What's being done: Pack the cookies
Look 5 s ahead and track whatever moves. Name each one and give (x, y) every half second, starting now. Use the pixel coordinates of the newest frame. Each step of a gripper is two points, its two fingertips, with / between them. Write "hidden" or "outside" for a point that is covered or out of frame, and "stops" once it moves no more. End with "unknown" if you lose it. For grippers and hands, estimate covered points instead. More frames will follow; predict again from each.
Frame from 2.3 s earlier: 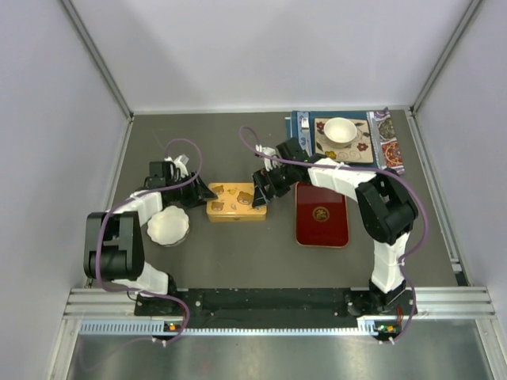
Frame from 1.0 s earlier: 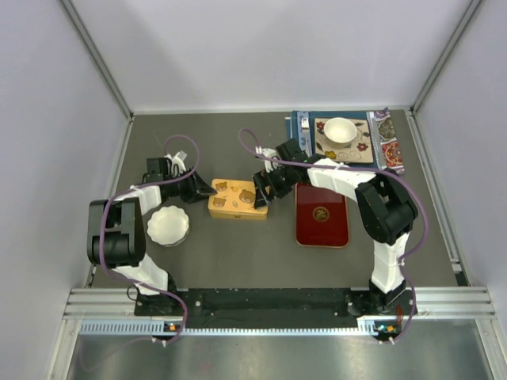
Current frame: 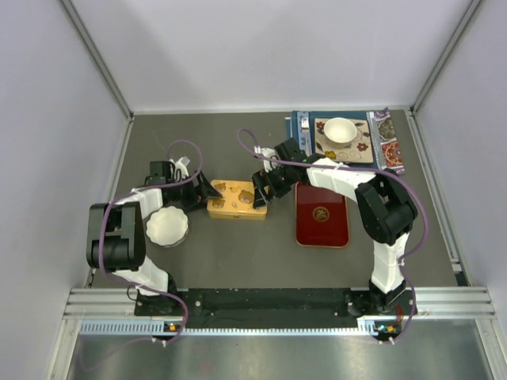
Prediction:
robot's right gripper: (254, 207)/(267, 198) (253, 205)/(266, 196) (253, 206)/(266, 197) (253, 206)/(266, 197) (251, 206)/(265, 196) (250, 204)/(263, 194) (251, 202)/(265, 191) (253, 196)/(269, 184) (254, 200)/(270, 189) (251, 204)/(267, 194) (250, 203)/(265, 194)

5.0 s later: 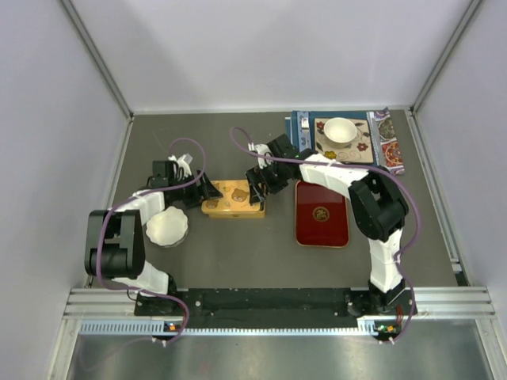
robot's right gripper: (250, 203)/(265, 194) (254, 201)/(265, 194) (257, 199)/(265, 195) (259, 197)/(266, 194) (261, 196)/(267, 194) (262, 195)/(267, 194) (261, 195)/(272, 191) stops

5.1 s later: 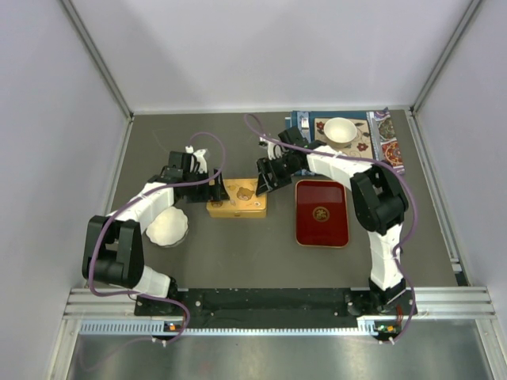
robot's left gripper: (209, 200)/(229, 198) (209, 200)/(229, 198) (208, 201)/(229, 200) (209, 201)/(229, 201) (210, 201)/(231, 201) (213, 202)/(234, 202) (213, 202)/(235, 203) (213, 202)/(235, 204) (213, 199)/(235, 202) (212, 196)/(234, 199) (203, 188)/(227, 191)
robot's right gripper: (257, 195)/(268, 191) (255, 197)/(266, 194) (256, 197)/(265, 194) (258, 196)/(265, 195) (261, 195)/(266, 195) (265, 196)/(269, 196) (266, 197)/(269, 197) (266, 196)/(269, 196) (266, 196)/(274, 195) (266, 184)/(278, 180) (272, 162)/(291, 153)

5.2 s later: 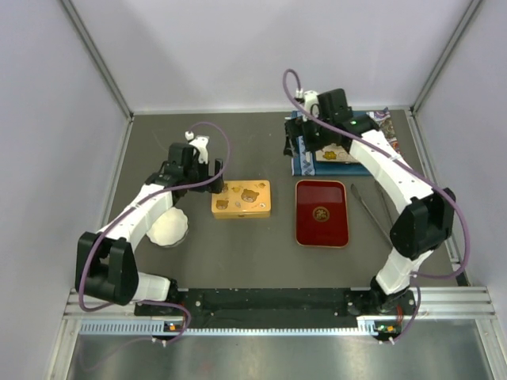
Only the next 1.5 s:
robot's left gripper: (199, 182)/(223, 185) (183, 160)/(210, 165) (169, 138)/(198, 141) (169, 127)/(198, 130)
robot's right gripper: (285, 153)/(306, 145) (337, 131)/(366, 128) (352, 124)/(384, 121) (354, 116)/(387, 114)

